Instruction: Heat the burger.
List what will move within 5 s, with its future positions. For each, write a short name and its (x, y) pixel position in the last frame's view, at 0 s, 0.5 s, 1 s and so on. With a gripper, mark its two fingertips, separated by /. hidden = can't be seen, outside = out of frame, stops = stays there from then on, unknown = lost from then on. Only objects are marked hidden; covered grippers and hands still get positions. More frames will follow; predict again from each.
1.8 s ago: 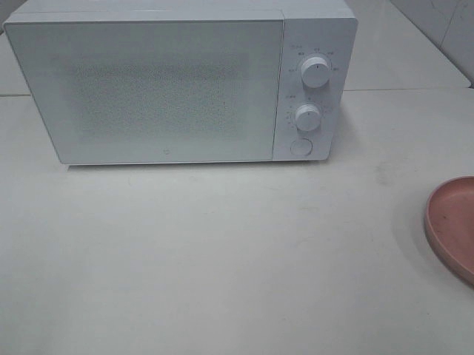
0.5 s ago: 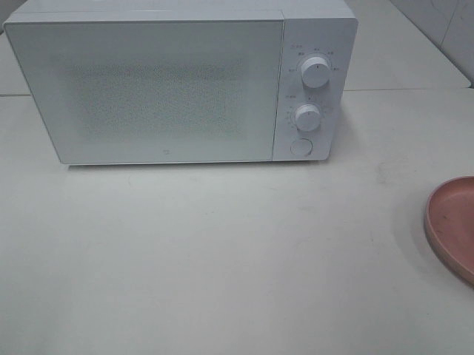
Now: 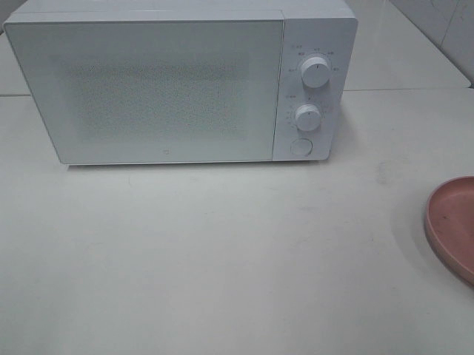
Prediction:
black robot gripper: outside outside (451, 92)/(456, 84) (426, 89)/(432, 81) (402, 86)/(408, 78) (372, 96)/(378, 89) (339, 140)/(345, 135) (330, 145)/(336, 140) (348, 144)/(351, 138) (353, 153)/(356, 146) (343, 160)/(345, 154)

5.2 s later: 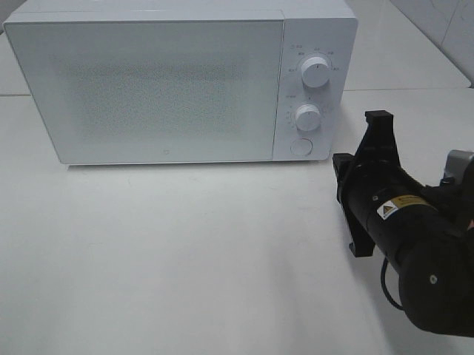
white microwave door: (152, 92) (152, 92) (152, 92) (152, 93) (152, 94) (152, 95) (117, 137) (95, 160) (90, 163) stops
black robot gripper: (336, 162)/(338, 155) (311, 158)/(312, 152) (301, 152)/(302, 146) (300, 148)/(300, 142) (299, 148)/(300, 142) (298, 147)/(299, 141) (298, 149)/(299, 143) (299, 144)/(300, 138) (299, 154)/(302, 148) (299, 177)/(304, 171) (347, 201)/(364, 195)

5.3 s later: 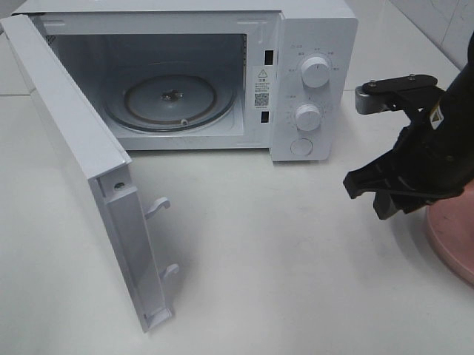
pink plate: (455, 228) (455, 228) (455, 228) (455, 228) (455, 228) (457, 227) (461, 226) (466, 225) (470, 221) hidden hidden
black robot gripper: (383, 217)/(409, 210) (392, 219)/(441, 208) (401, 220)/(473, 206) (395, 237)/(462, 223) (404, 242)/(456, 231) (421, 239)/(442, 232) (436, 238)/(445, 232) (444, 236)/(453, 230) (449, 231)/(458, 225) (456, 233)/(466, 228) (455, 237)/(464, 231)

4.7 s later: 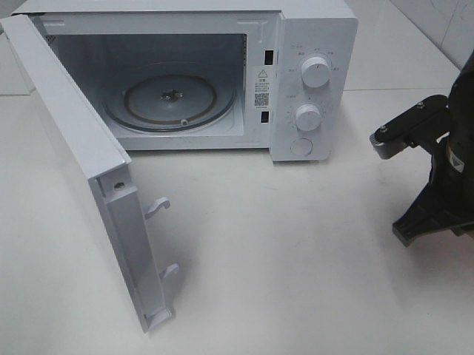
pink plate: hidden hidden hidden (446, 200) (417, 195) (388, 190) (361, 187) (343, 179) (325, 176) (312, 179) (293, 178)
burger: hidden hidden hidden (457, 162) (417, 153) (376, 144) (344, 138) (322, 133) (302, 135) (287, 143) (268, 144)
black robot gripper: (459, 234)/(470, 230) (453, 239)/(461, 232) (447, 244)/(452, 234) (439, 246)/(442, 233) (426, 237)/(428, 224) (413, 228)/(415, 215) (395, 224)/(398, 210) (383, 215)/(386, 202) (375, 210)/(379, 197) (370, 209)/(374, 196) (355, 205)/(358, 192)

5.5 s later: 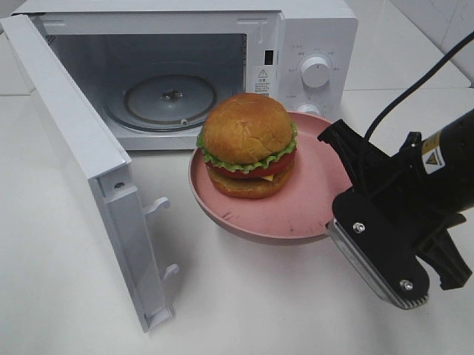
pink plate: (274, 176) (242, 163) (218, 143) (200, 134) (184, 129) (172, 121) (170, 114) (159, 99) (170, 94) (169, 94) (161, 86)
burger: (248, 146) (222, 130) (201, 112) (184, 107) (169, 105) (158, 98) (157, 92) (148, 75) (154, 70) (154, 70) (150, 65)
black robot gripper: (339, 201)/(343, 189) (304, 186)/(307, 174) (272, 164)/(276, 153) (247, 154)/(250, 143) (226, 148)/(229, 138) (209, 138)/(212, 129) (201, 131)/(204, 122) (186, 118)/(189, 110) (189, 114)/(192, 106) (188, 115)/(191, 106) (179, 109)/(181, 100)

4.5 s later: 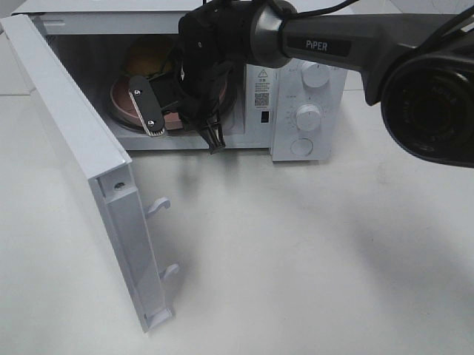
pink plate: (169, 94) (161, 86) (161, 91) stops
black robot gripper: (188, 115)/(191, 106) (179, 109)/(181, 100) (179, 121)/(182, 99) (194, 138)/(197, 108) (211, 146)/(214, 112) (237, 153)/(240, 117) (266, 160)/(270, 123) (303, 172)/(310, 134) (350, 189)/(370, 155) (431, 220)/(463, 181) outside

